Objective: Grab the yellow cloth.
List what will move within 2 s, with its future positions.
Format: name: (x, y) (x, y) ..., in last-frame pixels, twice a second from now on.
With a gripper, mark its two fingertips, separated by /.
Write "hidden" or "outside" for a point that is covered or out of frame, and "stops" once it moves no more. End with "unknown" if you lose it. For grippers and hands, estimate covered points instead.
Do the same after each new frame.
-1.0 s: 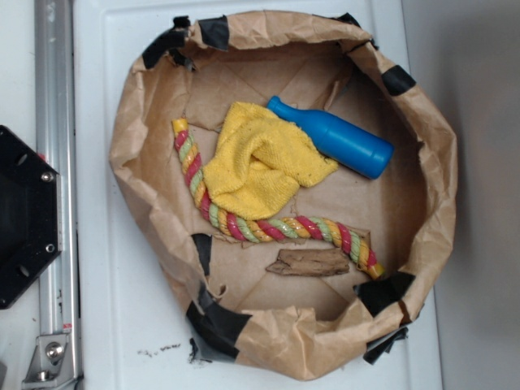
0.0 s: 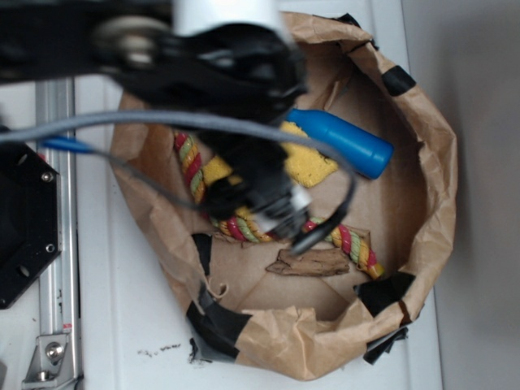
yellow cloth: (263, 159) (263, 166) (258, 169) (253, 166) (276, 193)
robot gripper: (229, 169)/(272, 150) (245, 155)/(290, 166) (233, 161)/(291, 146) (246, 161)/(272, 154) (258, 177)/(278, 172)

